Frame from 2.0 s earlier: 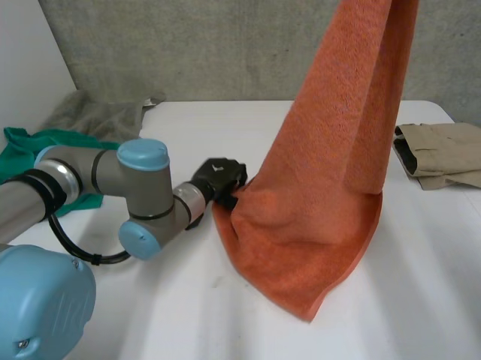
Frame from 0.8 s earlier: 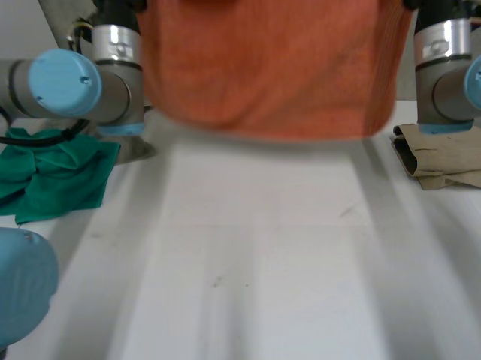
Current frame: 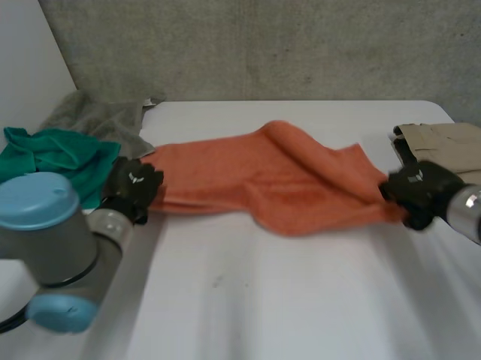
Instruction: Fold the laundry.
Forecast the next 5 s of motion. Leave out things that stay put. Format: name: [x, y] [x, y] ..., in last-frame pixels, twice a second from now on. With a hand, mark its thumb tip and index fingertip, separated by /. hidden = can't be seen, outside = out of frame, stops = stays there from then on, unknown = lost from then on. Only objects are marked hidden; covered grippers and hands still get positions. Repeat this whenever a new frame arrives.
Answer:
orange towel: [272, 180] [280, 187] [269, 68] [266, 168] [279, 214] [270, 202] [267, 198] [267, 198] [262, 201] [257, 208] [253, 215]
left robot hand: [146, 210]/[159, 184] [141, 160]/[149, 137] outside [150, 186]/[159, 162] [136, 217]/[145, 193] [149, 187]/[155, 166] [162, 173]/[171, 144] [114, 187]/[126, 118] [128, 209]/[139, 142] [128, 208]/[141, 139] [129, 207]/[142, 135]
right robot hand: [406, 218]/[384, 192] [411, 158]/[397, 134] outside [393, 181]/[379, 157] [431, 218]/[410, 193] [400, 178]/[387, 154] [386, 161]/[374, 129] [413, 218]/[391, 160] [431, 210]/[416, 183] [330, 215]/[316, 190] [228, 219]/[215, 198]

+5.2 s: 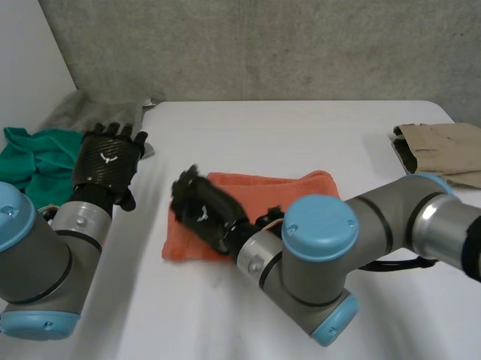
orange towel: [252, 218] [260, 218] [259, 221] [238, 224] [234, 226] [230, 228] [227, 231] [227, 231] [225, 231] [225, 231] [238, 217]
left robot hand: [129, 207]/[143, 134] [176, 217]/[199, 144] [172, 213]/[192, 138] [161, 207]/[174, 132] [192, 240]/[207, 173] [204, 257]/[219, 194] [202, 245]/[218, 180] [204, 244]/[221, 179] [194, 250]/[212, 186] [208, 225]/[234, 153] [218, 205]/[251, 127]
right robot hand: [188, 221]/[175, 201] [323, 232]/[299, 182] [297, 239]/[279, 214] [207, 252]/[189, 225] [251, 240]/[232, 193] [276, 237]/[256, 180] [272, 237]/[255, 180] [266, 236]/[251, 178] [257, 255]/[241, 198] [250, 269]/[225, 208] [259, 266]/[228, 202]

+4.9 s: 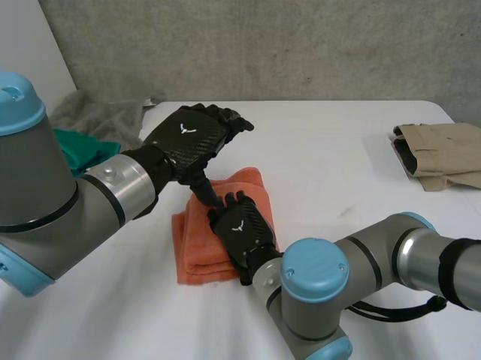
orange towel: [224, 230] [293, 166] [363, 102] [432, 38] [453, 142] stops
green towel: [54, 173] [54, 173] [54, 173] [54, 173] [54, 173] [54, 173] [54, 173] [54, 173] [110, 193] [167, 214] [212, 230]
left robot hand: [219, 205]/[251, 128] [216, 204]/[251, 127] [213, 203]/[251, 127] [210, 202]/[250, 126] [213, 211]/[253, 137] [215, 209]/[257, 133] [93, 112]/[98, 32] [69, 177]/[73, 147] [104, 213]/[114, 172] [139, 250]/[155, 197] [168, 276]/[187, 218]
right robot hand: [245, 281]/[212, 215] [317, 206]/[291, 150] [388, 131]/[370, 84] [460, 57]/[449, 19] [475, 165]/[475, 131] outside [380, 123]/[369, 45] [337, 223]/[308, 160] [340, 239]/[312, 175] [343, 254]/[316, 191] [346, 261]/[321, 203]

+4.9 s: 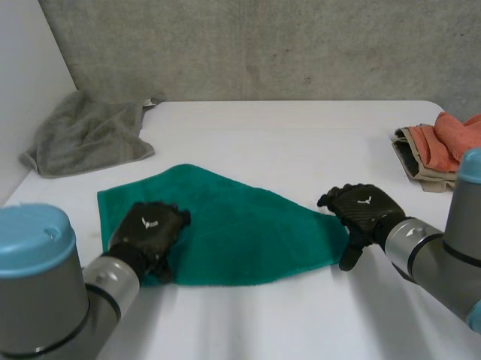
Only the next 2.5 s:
green towel: [212, 230] [215, 227] [211, 216] [203, 202] [200, 201] [195, 205]
left robot hand: [167, 279]/[187, 218] [170, 265]/[187, 219] [141, 196]/[152, 163] [121, 135]/[131, 107] [125, 130]/[136, 103] [129, 135]/[139, 108]
right robot hand: [345, 266]/[319, 203] [352, 241]/[330, 200] [334, 202]/[315, 158] [335, 247]/[324, 194] [316, 271]/[312, 217] [289, 249]/[292, 200]

